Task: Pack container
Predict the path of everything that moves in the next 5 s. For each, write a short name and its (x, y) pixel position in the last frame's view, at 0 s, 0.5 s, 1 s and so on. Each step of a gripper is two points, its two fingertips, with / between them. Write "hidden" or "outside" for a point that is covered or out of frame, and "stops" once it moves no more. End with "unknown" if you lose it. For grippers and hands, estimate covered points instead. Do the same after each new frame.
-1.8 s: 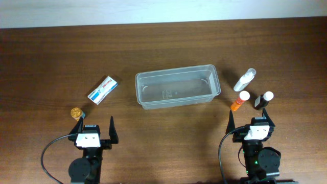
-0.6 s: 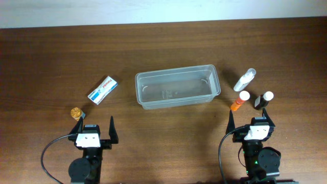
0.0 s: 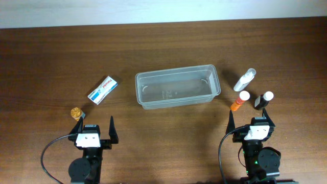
orange tube with white cap: (240, 101) (240, 101) (240, 101) (240, 101) hidden (240, 101) (240, 101) (240, 101) (240, 101) (239, 102) (236, 90)
robot's left gripper: (83, 118)/(111, 117) (83, 118)/(111, 117) (83, 118)/(111, 117) (81, 115)/(110, 115) (79, 100)/(109, 101) (86, 97)/(114, 98) stops
robot's right gripper: (232, 112)/(259, 110) (232, 112)/(259, 110) (231, 111)/(258, 111) (234, 111)/(262, 111) (234, 93)/(263, 92) (225, 96)/(251, 94) (229, 96)/(253, 98) (229, 97)/(247, 99) (233, 97)/(243, 98) (235, 97)/(241, 98) (236, 98)/(240, 98)

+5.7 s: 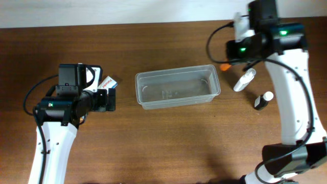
orange tube with white cap: (231, 62) (210, 72) (207, 74) stops
robot's right gripper: (227, 56)/(232, 55) (206, 66)/(209, 65) (200, 68)/(203, 67) (202, 68)/(205, 67) (201, 74)/(207, 72) (200, 75)/(208, 72) (203, 70)/(213, 68) (234, 67)/(260, 68) (238, 72)/(263, 75) (241, 75)/(254, 77) (243, 76)/(249, 77)

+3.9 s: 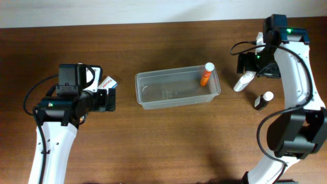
white bottle with clear cap: (245, 80) (245, 80) (245, 80) (245, 80) (243, 77) (220, 79) (211, 84) (206, 89) stops
robot's right gripper: (239, 72)/(263, 76) (241, 74)/(254, 76) (243, 76)/(249, 77) (244, 77)/(247, 77) (244, 73)/(247, 73) (219, 78)/(223, 77) (209, 81)/(213, 80) (204, 86)/(213, 84) (202, 87)/(215, 83) (207, 76)/(223, 72) (261, 68)/(290, 77)

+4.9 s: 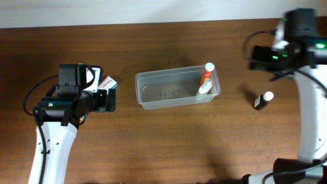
dark bottle with white cap: (264, 101) (264, 101) (264, 101) (264, 101) (263, 101) (263, 101) (261, 96) (230, 79) (209, 73) (198, 76) (197, 78)
robot's right gripper: (253, 64)/(282, 71) (256, 85)/(282, 95) (250, 93)/(272, 100) (255, 93)/(273, 99) (257, 96)/(270, 101) (260, 97)/(266, 99) (260, 96)/(265, 98) (233, 69)/(239, 68) (203, 62)/(209, 60) (193, 69)/(198, 68) (192, 71)/(196, 70)

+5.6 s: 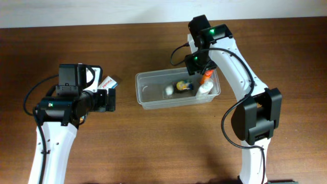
white and blue medicine box: (103, 90) (103, 90) (103, 90) (103, 90) (103, 90) (104, 90) (104, 92) (114, 81) (141, 69) (167, 81) (171, 83)
robot's left gripper: (86, 97)/(114, 98) (86, 97)/(114, 98) (86, 96)/(114, 97) (85, 71)/(112, 76) (89, 75)/(113, 80) (95, 88)/(116, 93) (103, 92)/(109, 93) (102, 81)/(107, 82) (150, 68)/(155, 72) (166, 78)/(169, 83) (159, 77)/(167, 90)
robot's right gripper: (189, 73)/(202, 70) (190, 74)/(203, 71) (215, 45)/(245, 44) (244, 69)/(272, 76) (244, 95)/(273, 103) (246, 106)/(276, 113) stops

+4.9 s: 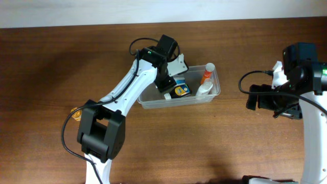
small jar with gold lid: (78, 114) hidden hidden (78, 114) (78, 114) (79, 114) (80, 114) (90, 97) hidden (149, 96) (149, 96)
robot's left gripper: (162, 74)/(169, 87) (121, 61)/(142, 79) (51, 90)/(79, 83) (66, 115)/(88, 105) (72, 116)/(88, 109) (75, 116)/(86, 112) (76, 116)/(85, 113) (88, 95)/(97, 93) (134, 75)/(143, 77) (146, 91)/(155, 93) (147, 95)/(155, 98)

